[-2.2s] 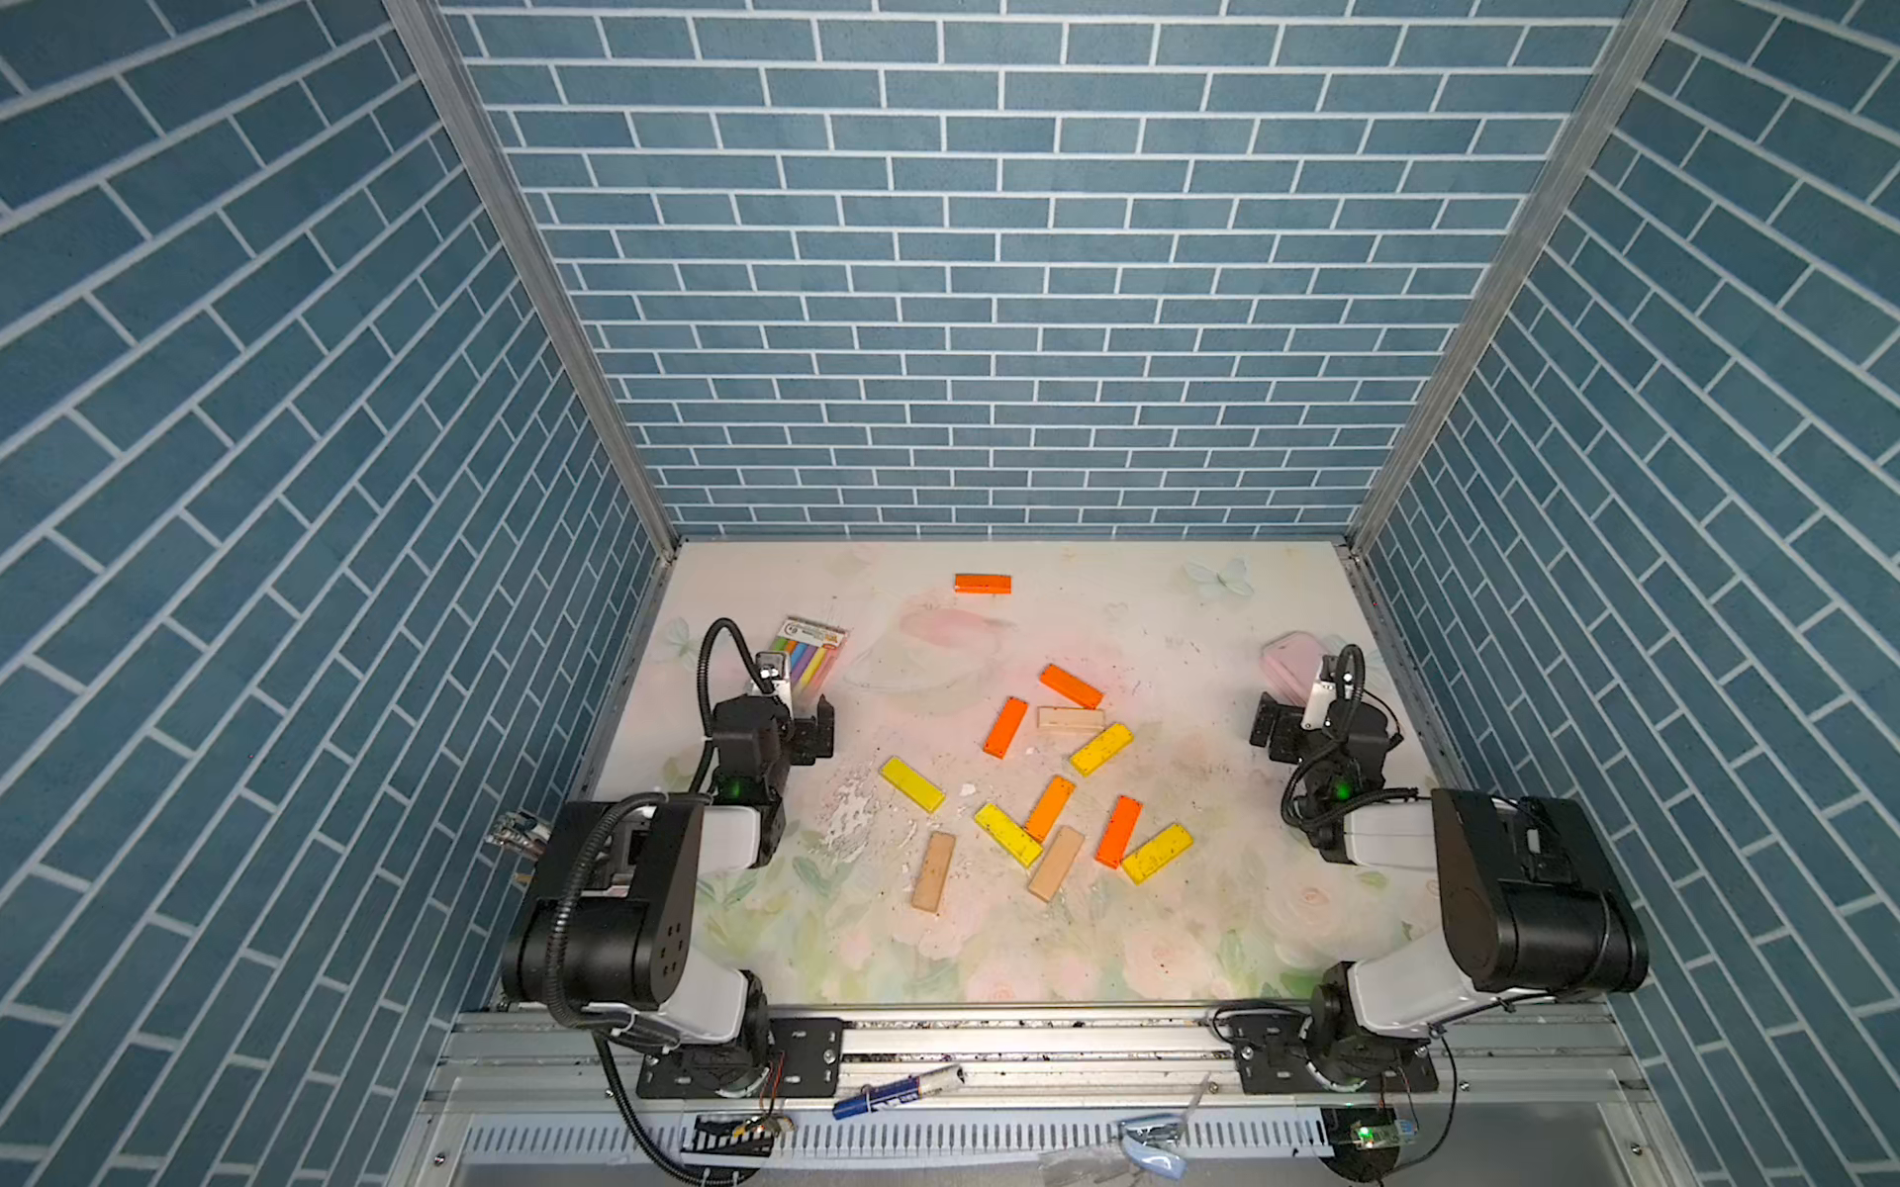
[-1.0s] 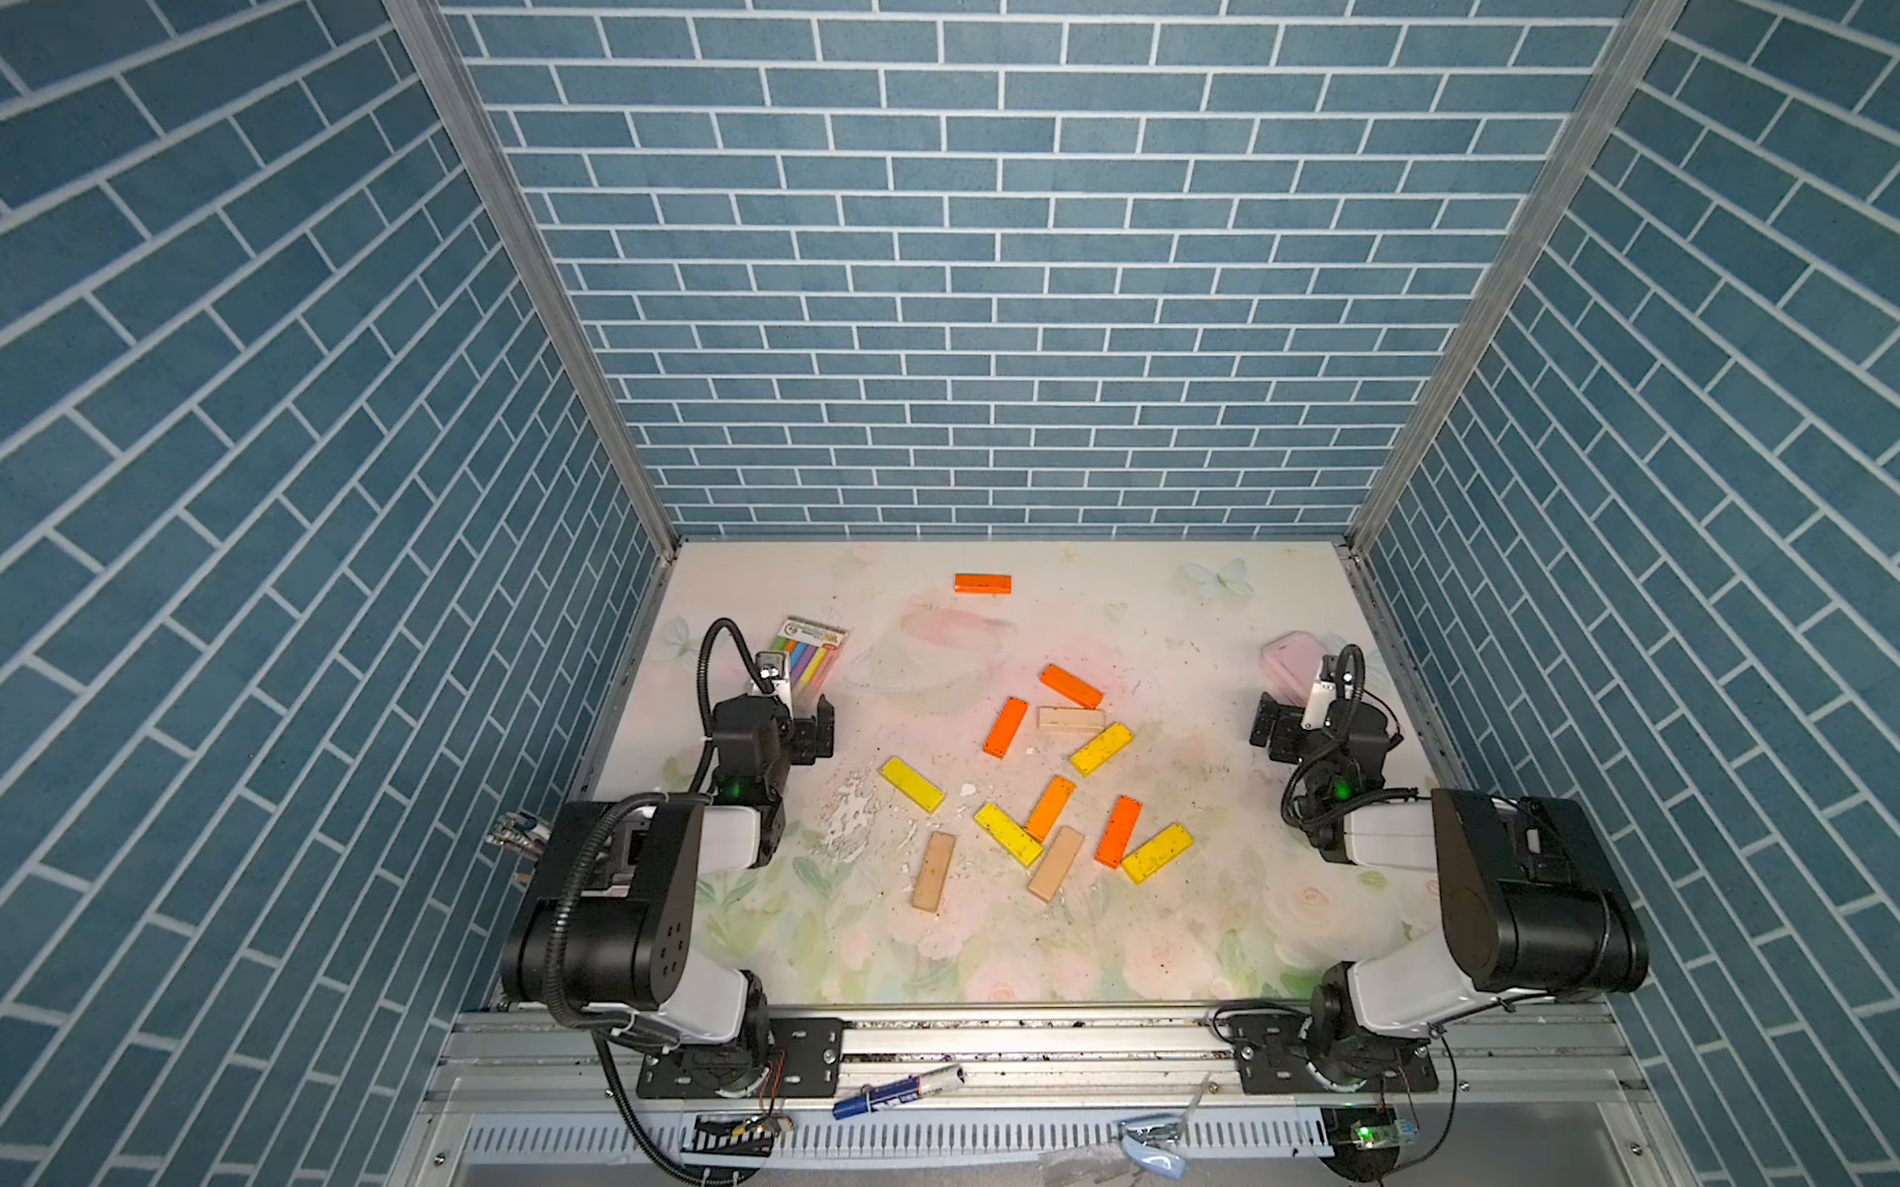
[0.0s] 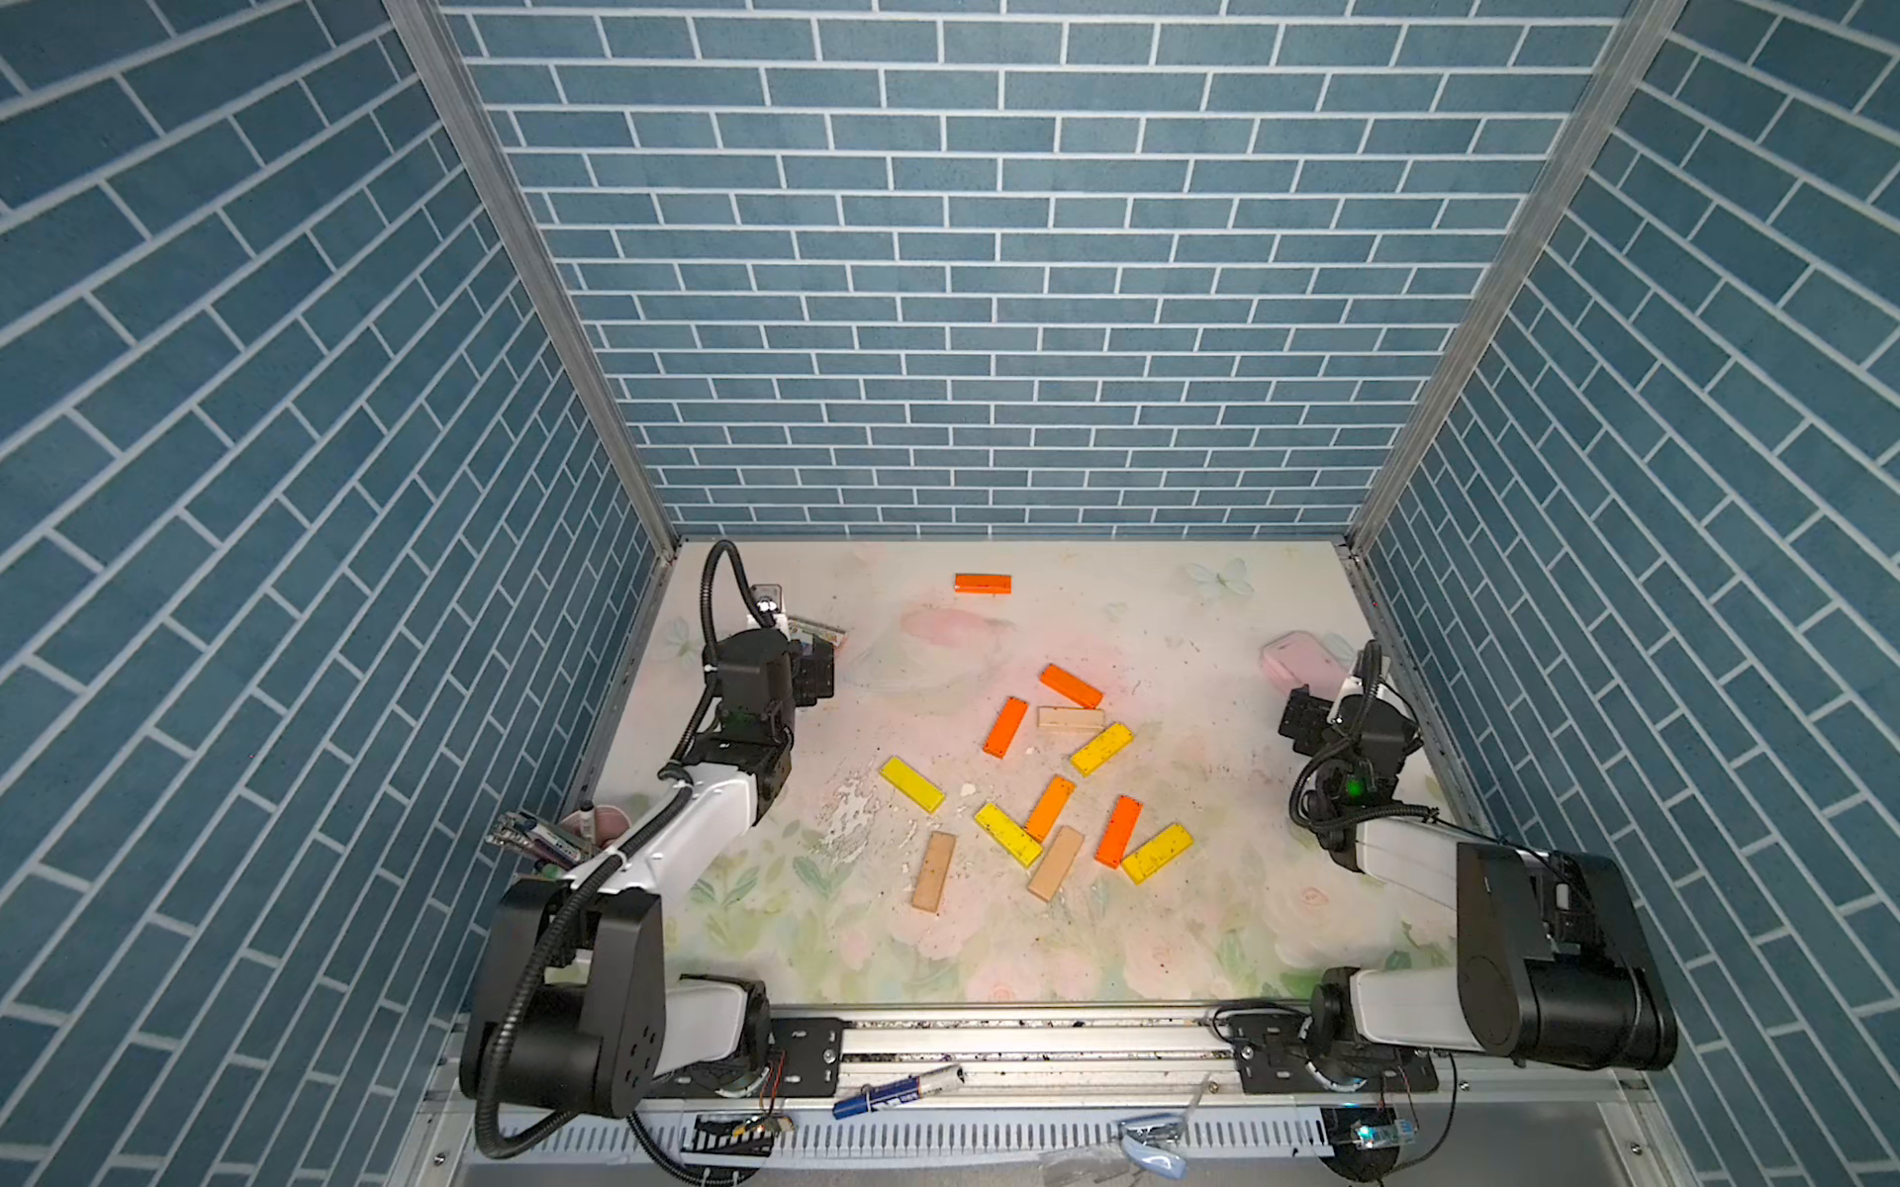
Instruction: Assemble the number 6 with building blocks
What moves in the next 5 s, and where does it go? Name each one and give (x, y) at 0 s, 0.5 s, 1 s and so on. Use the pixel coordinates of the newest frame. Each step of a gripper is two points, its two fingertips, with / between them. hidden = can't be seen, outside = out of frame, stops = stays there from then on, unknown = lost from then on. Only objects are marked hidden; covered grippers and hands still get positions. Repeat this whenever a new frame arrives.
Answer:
yellow block: (1101, 748) (1101, 748) (1101, 748) (1101, 748) (1101, 748) (1101, 748) (1102, 748) (1107, 751) (1137, 725) (1154, 680) (1135, 668)
robot's left gripper: (735, 642)/(814, 640) (755, 640)/(835, 638) (824, 653)/(898, 659) (865, 680)/(933, 691) (880, 690)/(949, 705) (892, 694)/(960, 713) stops
robot's right gripper: (1306, 689)/(1380, 710) (1320, 663)/(1395, 689) (1285, 638)/(1355, 664) (1171, 676)/(1234, 685) (1112, 714)/(1157, 726) (1097, 723)/(1131, 736) (1087, 738)/(1118, 748) (1092, 743)/(1110, 748) (1155, 729)/(1174, 731) (1139, 670)/(1156, 672) (1123, 665)/(1140, 666)

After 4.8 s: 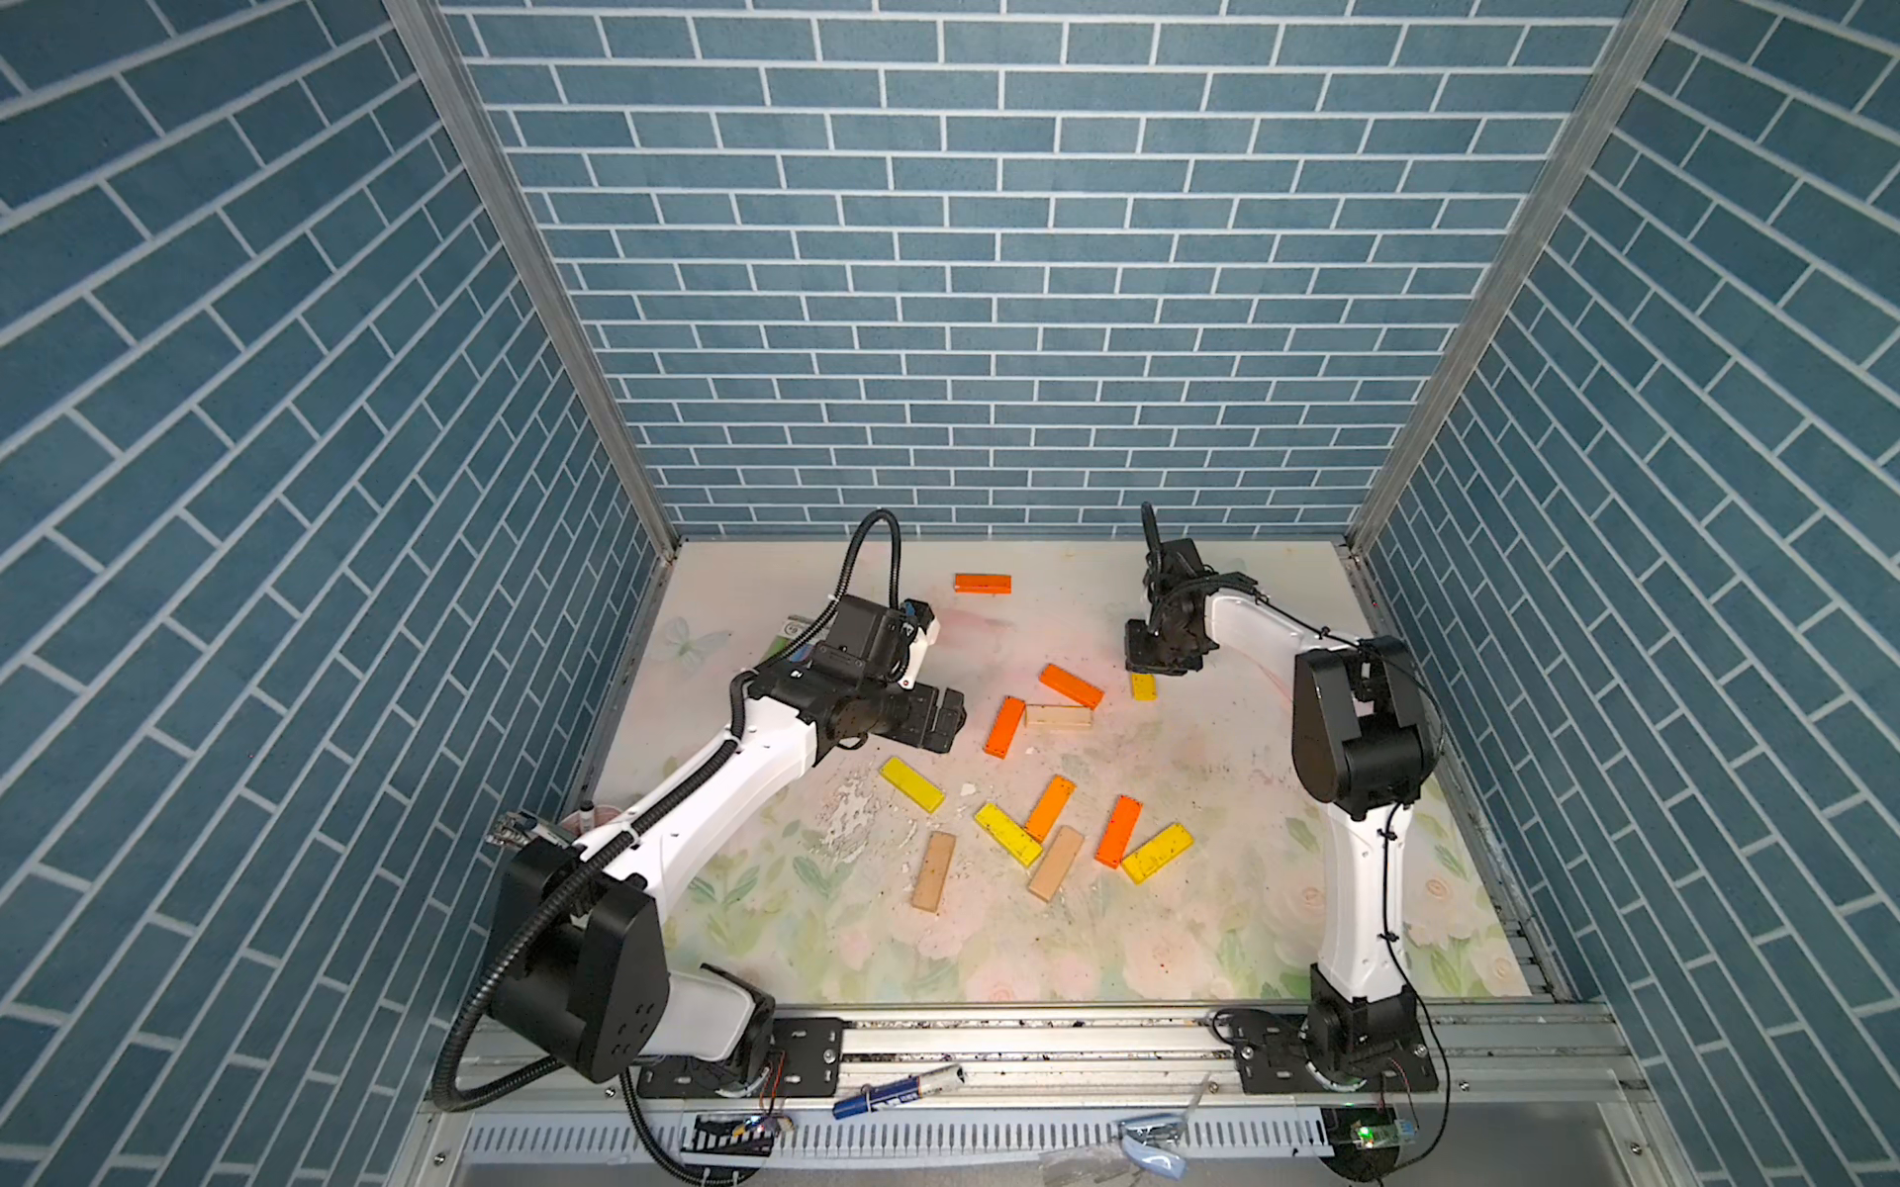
orange block: (1072, 685) (1072, 685) (1072, 685) (1072, 685) (1072, 685) (1072, 682) (1077, 659) (1109, 613) (1156, 616) (1176, 629) (1173, 638)
robot's right gripper: (1127, 666)/(1144, 667) (1101, 646)/(1137, 646) (1111, 589)/(1154, 584) (1057, 675)/(1088, 656) (1057, 690)/(1084, 669) (1060, 697)/(1082, 680) (1059, 674)/(1073, 665) (1132, 571)/(1151, 574) (1176, 592)/(1186, 608) (1178, 619)/(1182, 637) (1174, 629)/(1178, 646)

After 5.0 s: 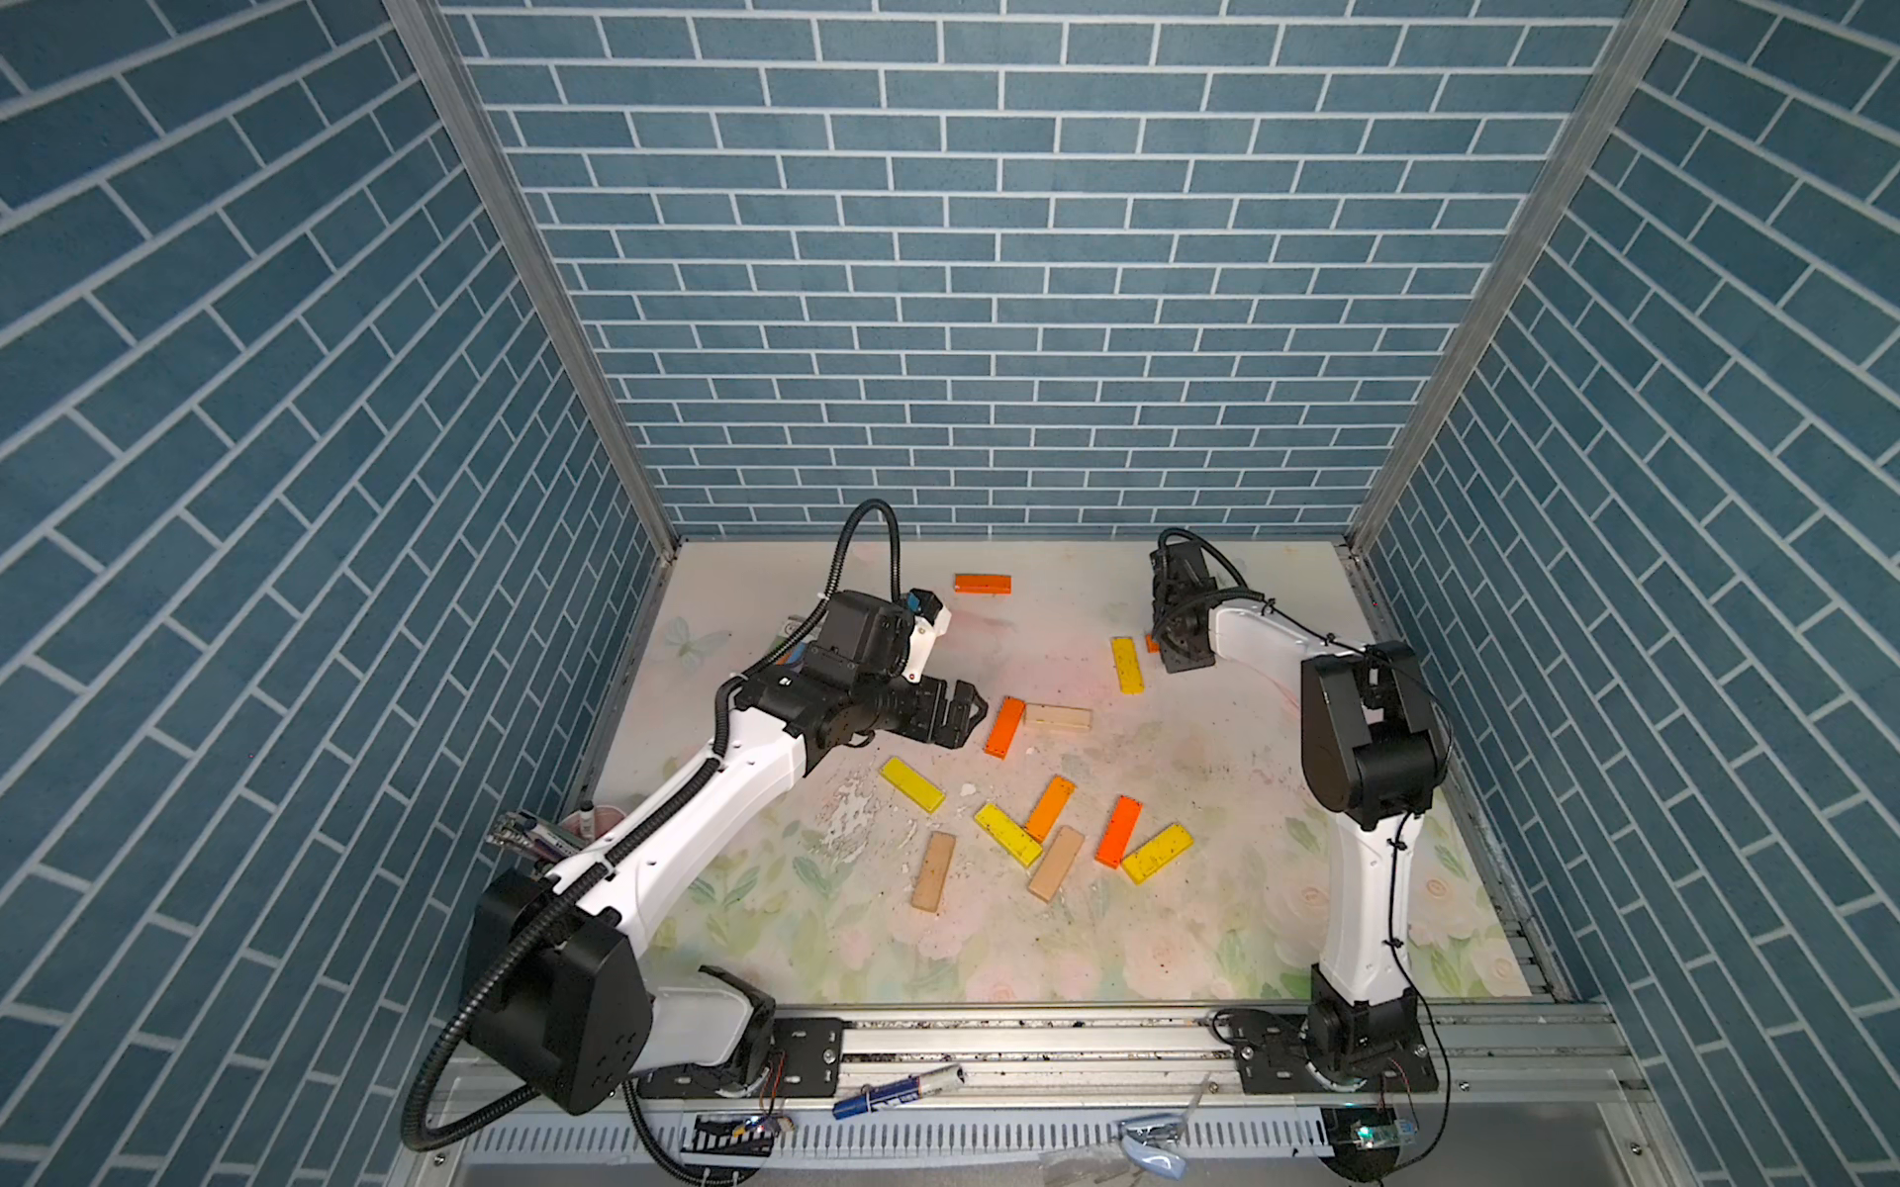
robot's right gripper: (1174, 629)/(1178, 646) (1172, 635)/(1175, 652) (1167, 625)/(1170, 653) (1177, 575)/(1192, 604) (1191, 615)/(1225, 624) (1185, 617)/(1218, 624) (1177, 611)/(1208, 619) (1174, 604)/(1204, 612) (1173, 607)/(1196, 614) (1175, 621)/(1193, 627) (1176, 626)/(1193, 633)

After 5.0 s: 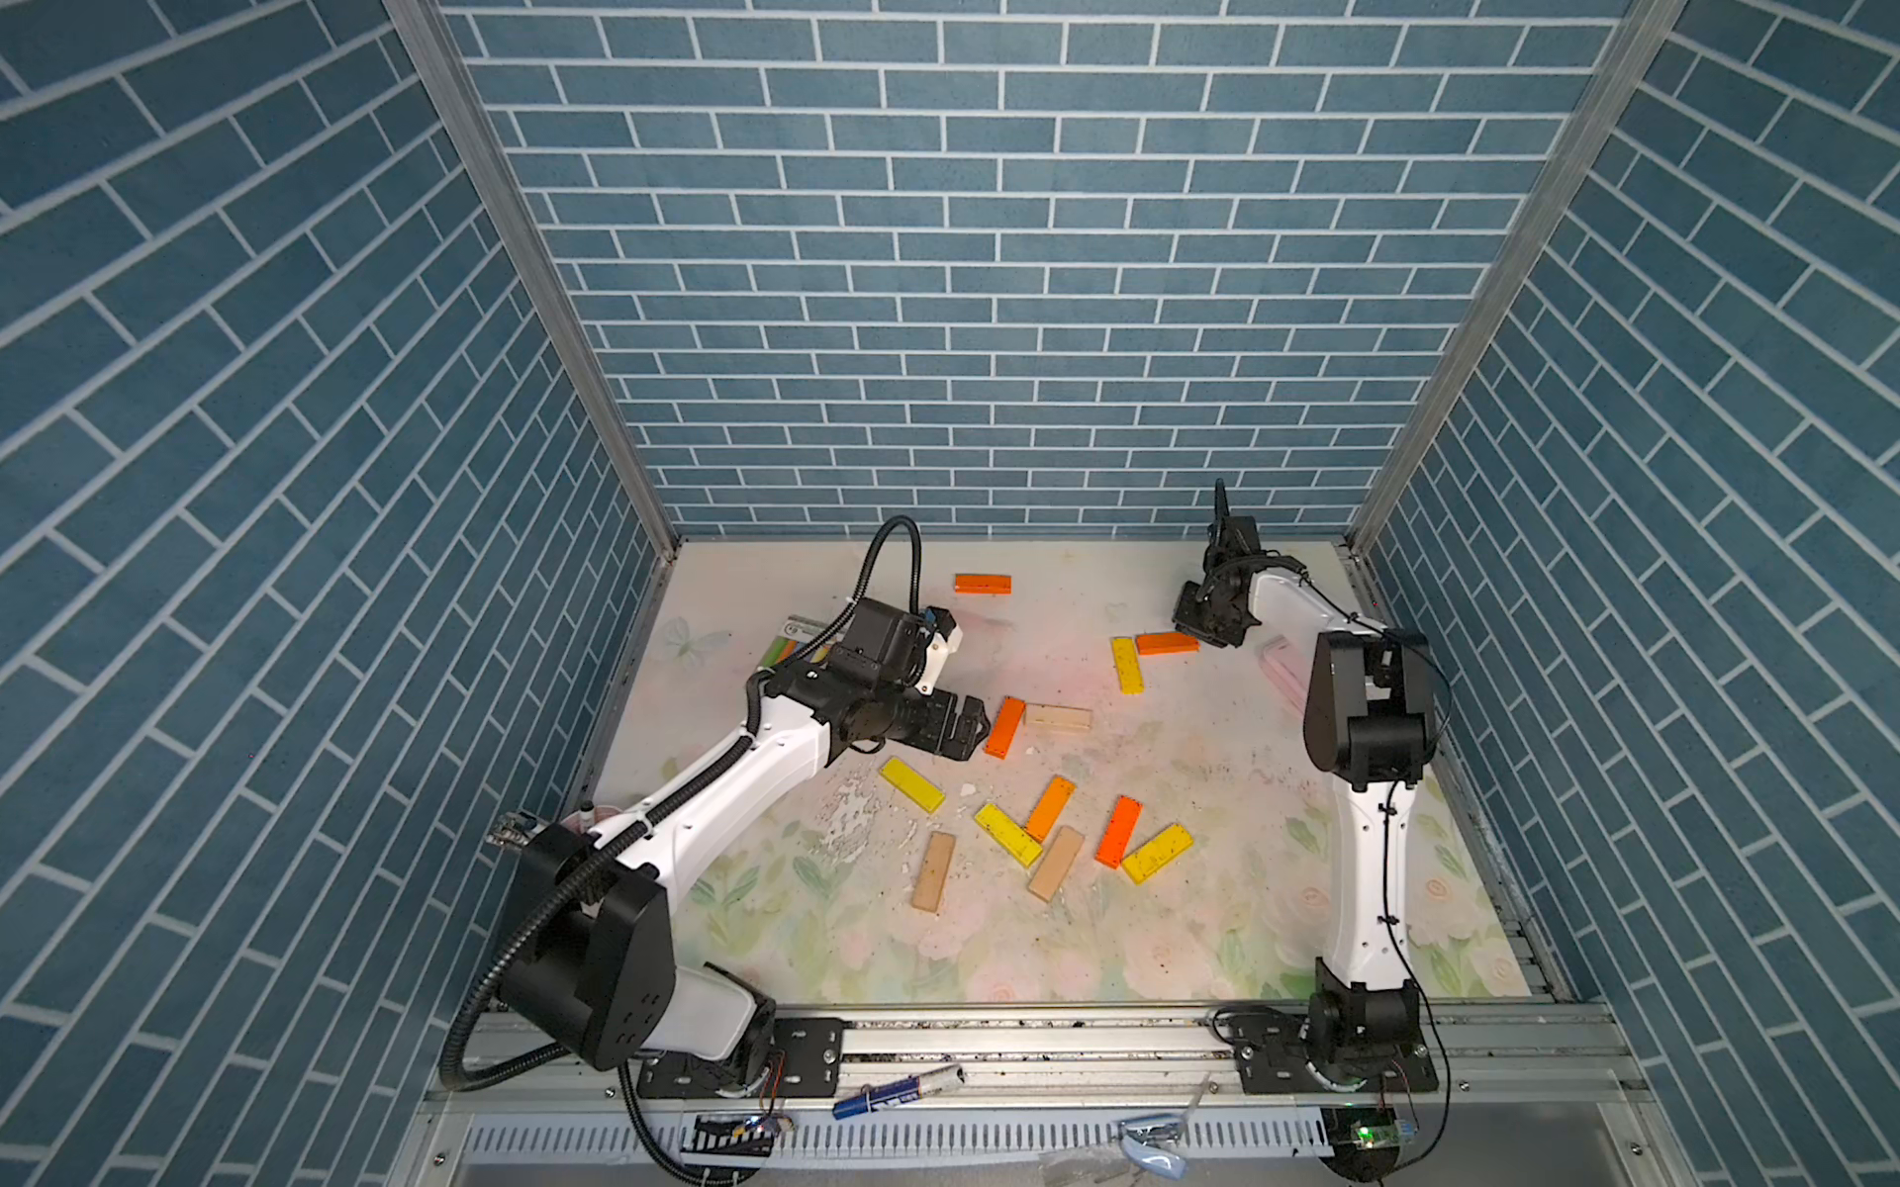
robot's left gripper: (924, 710)/(988, 730) (931, 714)/(994, 731) (1034, 680)/(1079, 692) (1046, 663)/(1087, 675) (1067, 659)/(1106, 668) (1081, 653)/(1120, 659) (1078, 649)/(1116, 652) (1011, 592)/(1072, 599) (942, 652)/(1012, 676) (942, 693)/(1009, 718) (943, 688)/(1010, 715)
robot's right gripper: (1176, 626)/(1193, 633) (1182, 621)/(1206, 630) (1206, 620)/(1227, 631) (1203, 622)/(1224, 632) (1198, 631)/(1219, 641) (1197, 630)/(1216, 640) (1197, 635)/(1216, 645) (1169, 671)/(1197, 681) (1148, 776)/(1186, 791) (1156, 824)/(1189, 846) (1149, 840)/(1173, 857)

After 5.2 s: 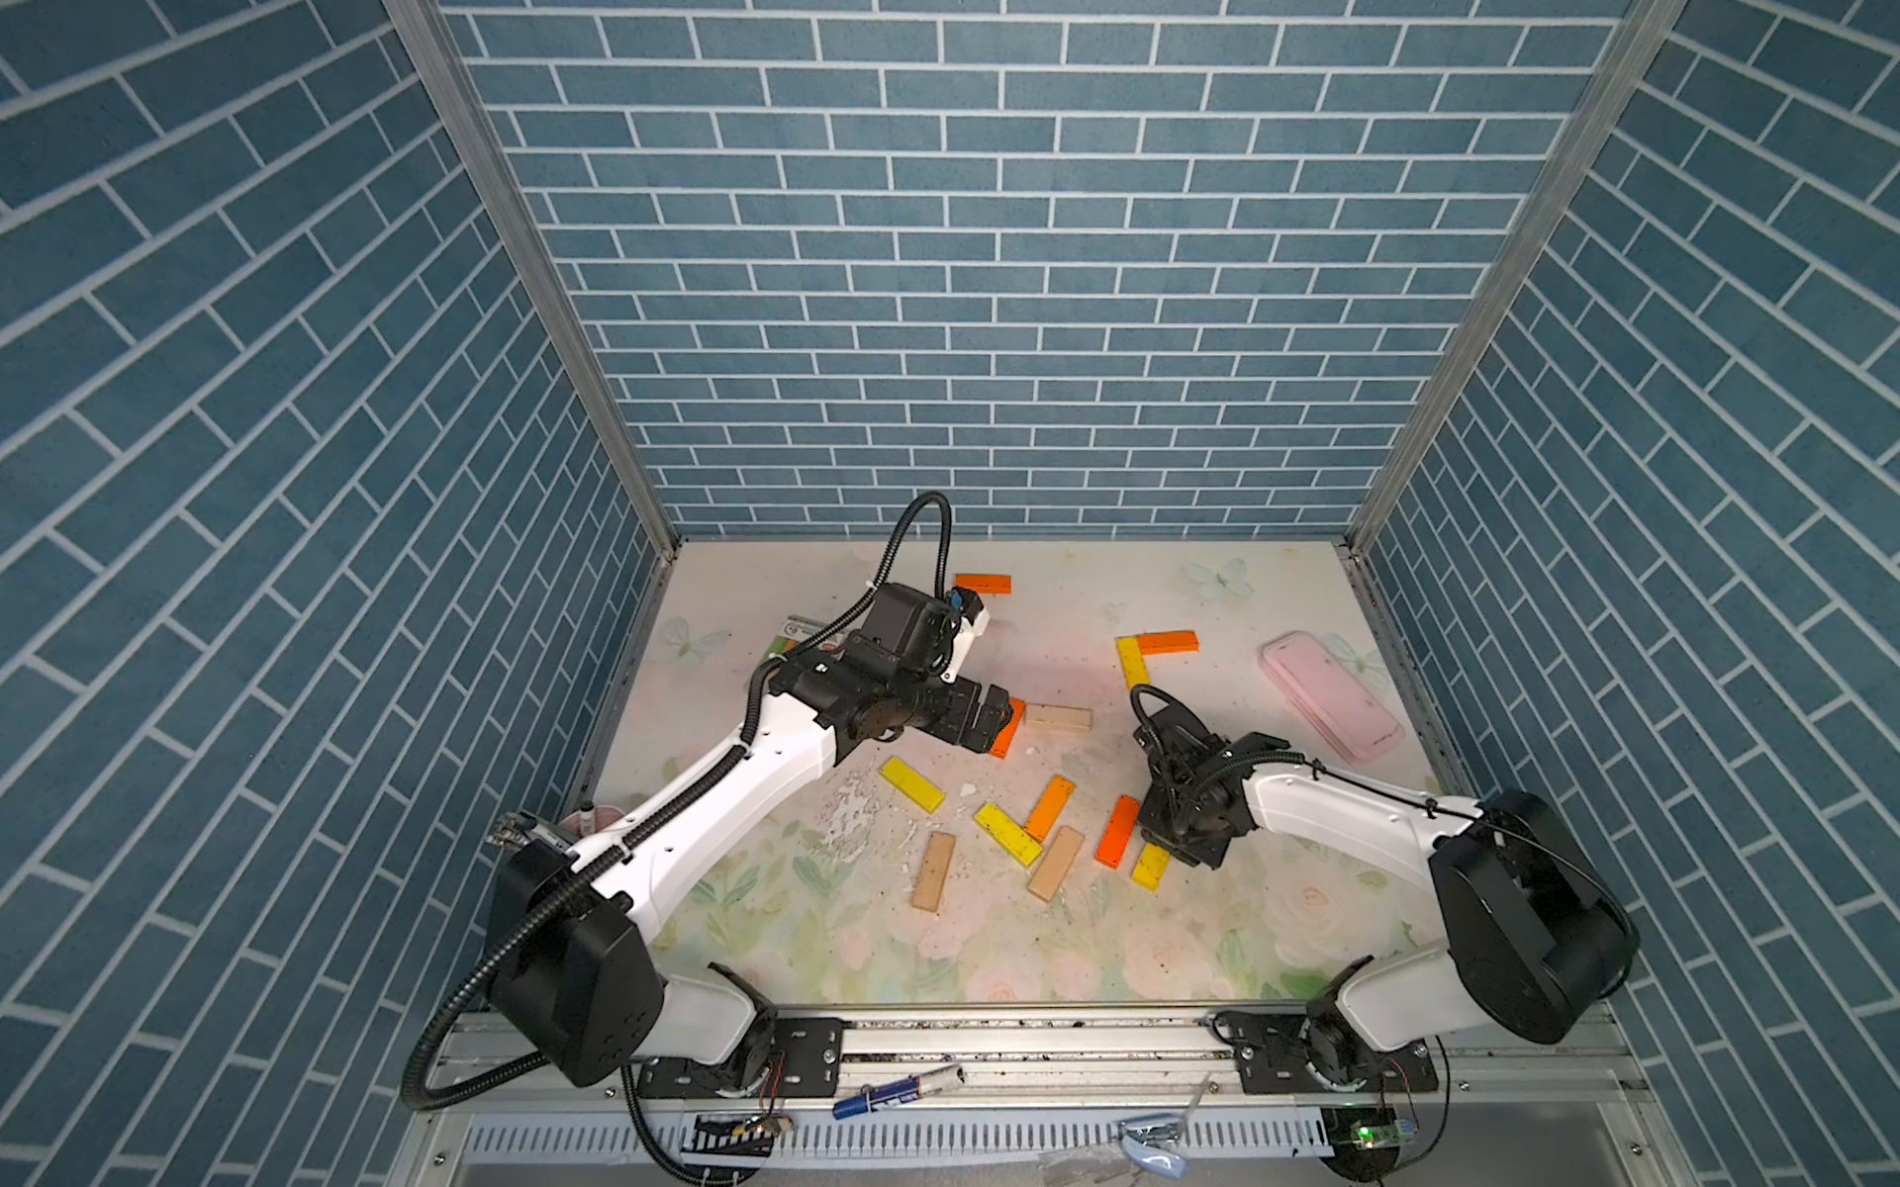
yellow block: (1158, 855) (1169, 781) (1167, 749) (1160, 736) (1155, 727) stops
robot's right gripper: (1153, 837)/(1168, 847) (1177, 754)/(1195, 758) (1151, 735)/(1169, 735) (1146, 719)/(1162, 719) (1140, 721)/(1172, 720) (1140, 725)/(1159, 724) (1143, 719)/(1160, 718) (1139, 718)/(1167, 716) (1143, 705)/(1172, 705) (1146, 687)/(1181, 686) (1134, 716)/(1167, 713)

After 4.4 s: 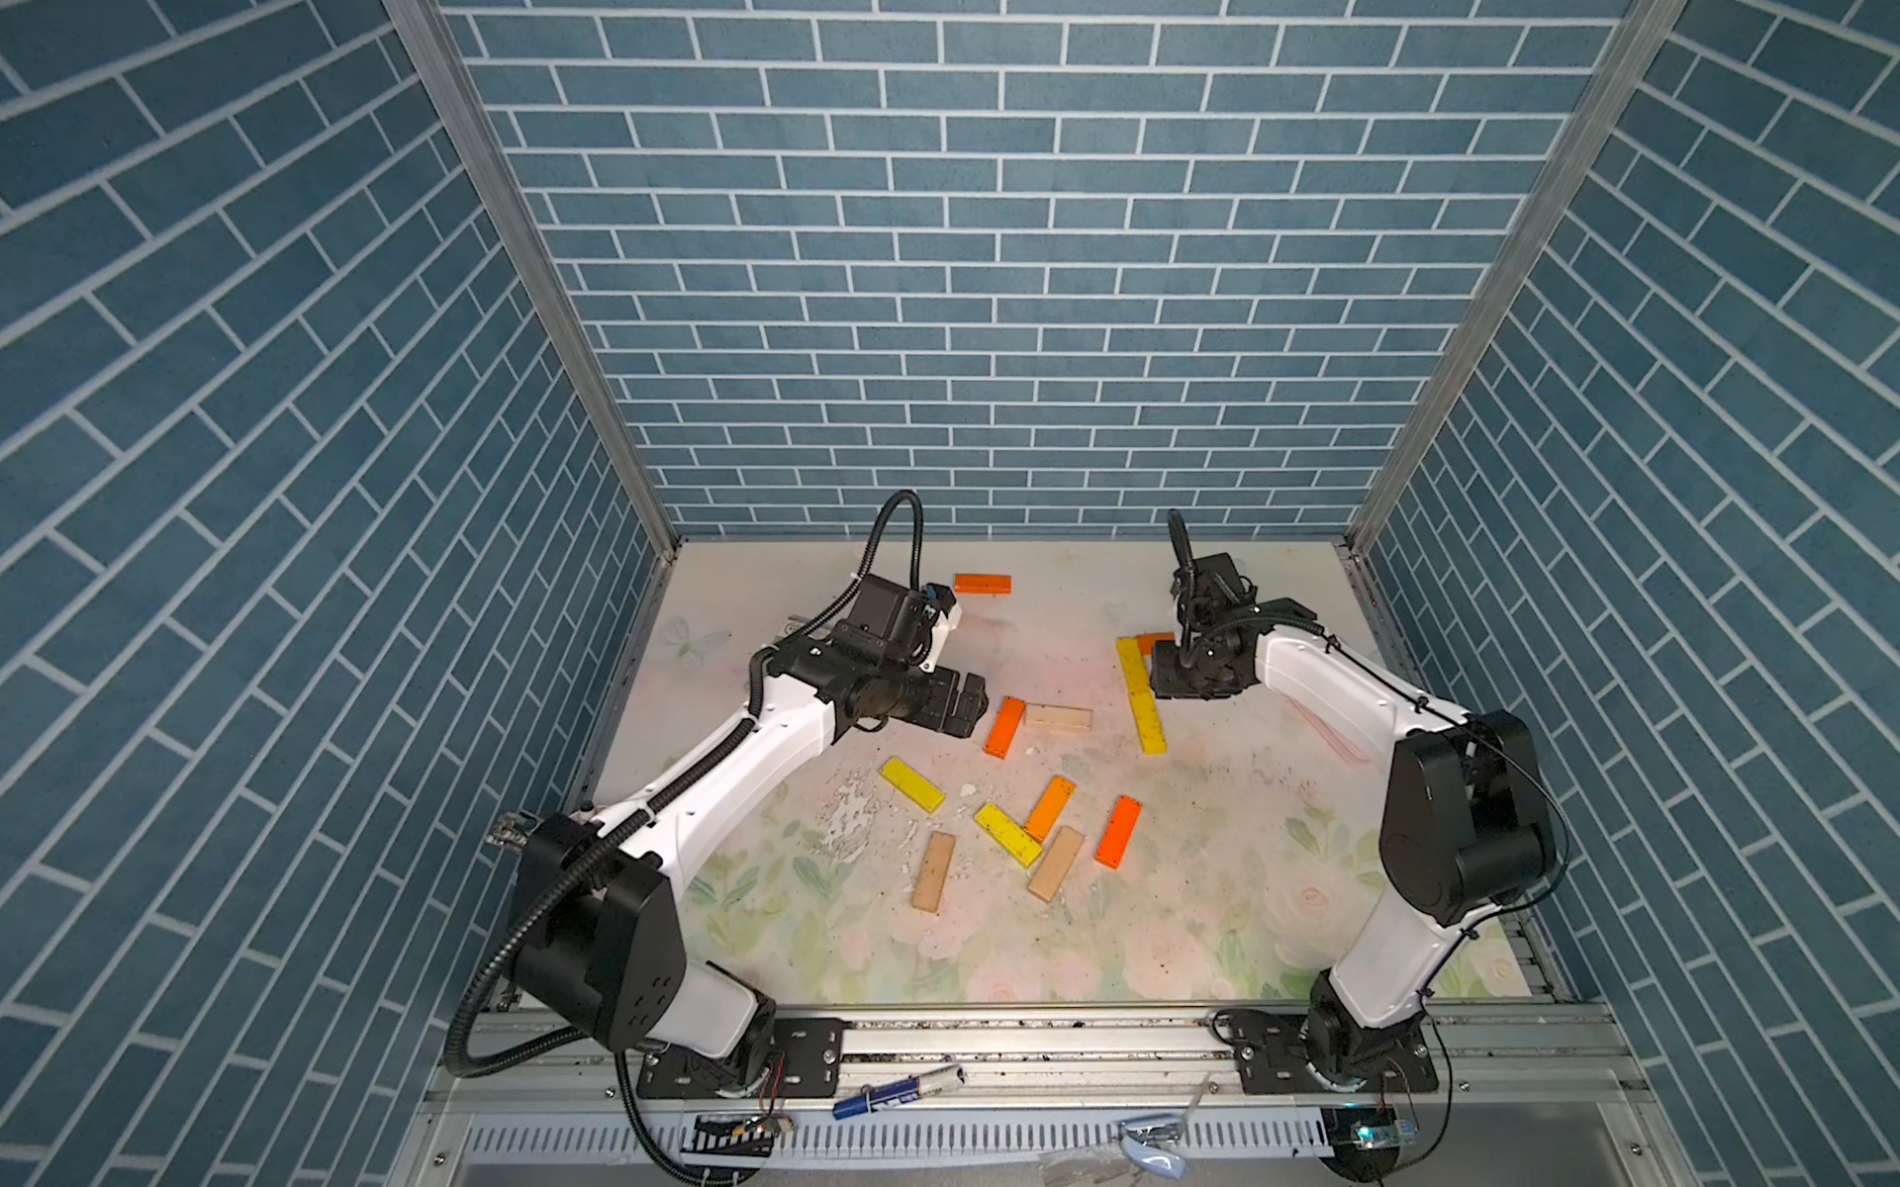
orange block: (1116, 831) (1116, 831) (1116, 831) (1116, 831) (1116, 831) (1116, 831) (1116, 831) (1118, 833) (1117, 836) (1147, 771) (1180, 711)
robot's left gripper: (918, 687)/(985, 706) (914, 692)/(981, 709) (917, 694)/(983, 712) (917, 702)/(982, 718) (917, 702)/(982, 718) (918, 699)/(983, 715) (913, 690)/(979, 704) (893, 669)/(964, 683) stops
robot's right gripper: (1151, 683)/(1183, 684) (1133, 715)/(1167, 712) (1137, 718)/(1162, 716) (1138, 720)/(1158, 718) (1138, 715)/(1157, 713) (1133, 715)/(1166, 711) (1127, 644)/(1171, 642) (1113, 786)/(1157, 790) (1107, 804)/(1138, 815) (1121, 782)/(1138, 793) (1204, 654)/(1213, 671)

